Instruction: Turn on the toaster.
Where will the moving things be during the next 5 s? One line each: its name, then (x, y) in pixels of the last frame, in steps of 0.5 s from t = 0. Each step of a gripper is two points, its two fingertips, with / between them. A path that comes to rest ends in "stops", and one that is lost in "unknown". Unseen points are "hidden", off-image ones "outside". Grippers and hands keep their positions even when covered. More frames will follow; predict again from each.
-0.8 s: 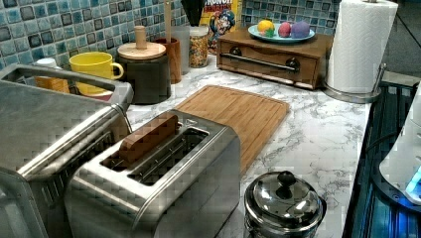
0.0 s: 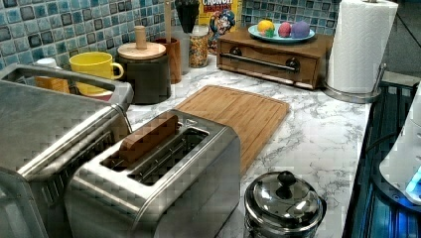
brown toast slice: (149, 146) (149, 146) (149, 146) (149, 146) (149, 146) (149, 146) (149, 146) (149, 146) (150, 151) (150, 161) (150, 163)
black robot gripper: (189, 34)/(187, 32) (203, 59)/(200, 57) (208, 62)/(205, 59) (200, 75)/(197, 72) (201, 102)/(198, 99) (210, 117)/(207, 114) (205, 115)/(203, 112) (206, 122)/(203, 119) (206, 131)/(203, 128) (203, 144)/(201, 142) (202, 147)/(200, 145)

